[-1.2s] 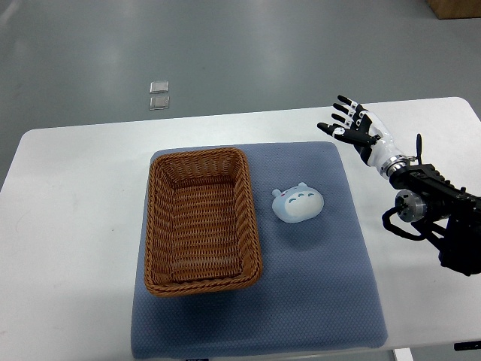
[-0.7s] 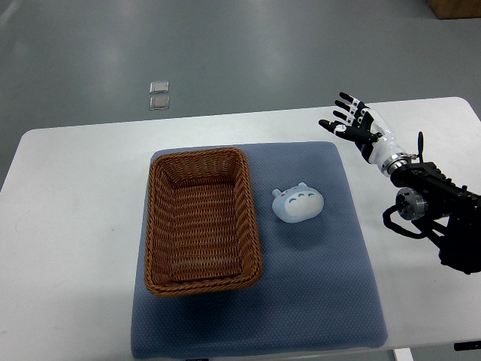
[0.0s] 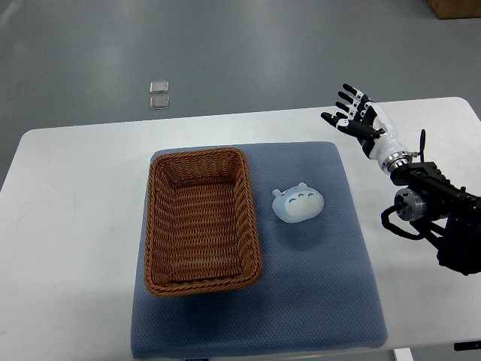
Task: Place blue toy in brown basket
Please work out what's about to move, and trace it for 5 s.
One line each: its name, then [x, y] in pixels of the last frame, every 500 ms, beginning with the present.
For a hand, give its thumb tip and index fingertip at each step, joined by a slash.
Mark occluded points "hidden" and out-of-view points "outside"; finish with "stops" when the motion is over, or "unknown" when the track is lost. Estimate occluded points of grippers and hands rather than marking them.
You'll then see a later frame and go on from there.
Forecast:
blue plush toy: [298, 204] [298, 204] [298, 204] [298, 204] [298, 204] [298, 204] [300, 203] [295, 171] [257, 168] [229, 177] [210, 199]
five-fingered robot hand: [322, 115]/[344, 86] [313, 121]/[331, 86] [304, 128]/[317, 87] [293, 158]/[289, 110] [299, 201]/[269, 154] [308, 218]/[271, 178] [308, 218]/[279, 191] [300, 179]/[281, 160] [263, 174]/[242, 157] [235, 183]/[212, 168] [233, 192]/[193, 164]

